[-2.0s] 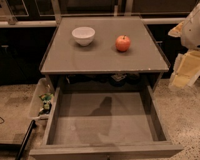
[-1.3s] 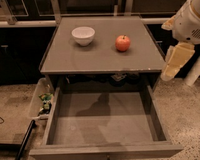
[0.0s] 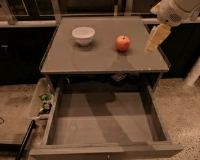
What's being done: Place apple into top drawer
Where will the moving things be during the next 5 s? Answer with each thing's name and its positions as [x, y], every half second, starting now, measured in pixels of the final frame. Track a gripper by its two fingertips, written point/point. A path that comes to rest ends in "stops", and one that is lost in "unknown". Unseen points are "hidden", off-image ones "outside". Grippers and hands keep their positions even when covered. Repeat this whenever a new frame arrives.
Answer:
red apple: [123, 43] [123, 43] [123, 43] [123, 43] [123, 43] [123, 44] [122, 45] [123, 44] [125, 44] [133, 46] [139, 52]
robot gripper with yellow fingers: [147, 52]/[151, 11] [140, 52]/[148, 19] [132, 52]/[142, 25] [124, 54]/[133, 30] [121, 54]/[128, 33] [120, 53]/[125, 35] [119, 51]/[123, 38] [120, 51]/[124, 37] [123, 51]/[127, 37] [131, 54]/[135, 38] [136, 61]/[141, 43]

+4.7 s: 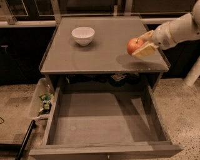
red apple: [136, 47] [140, 55] [145, 63] [146, 74] [139, 92] [129, 104] [121, 105] [118, 107] [117, 109] [115, 114] [115, 114]
robot gripper with yellow fingers: [133, 55]/[138, 38] [137, 64]/[142, 46] [141, 73]/[147, 54] [141, 85]/[147, 65] [135, 104]/[141, 82] [126, 116]/[130, 92] [119, 116]/[121, 94] [116, 117]/[118, 97] [115, 120]/[117, 100] [113, 124]/[116, 105] [113, 124]/[116, 105]

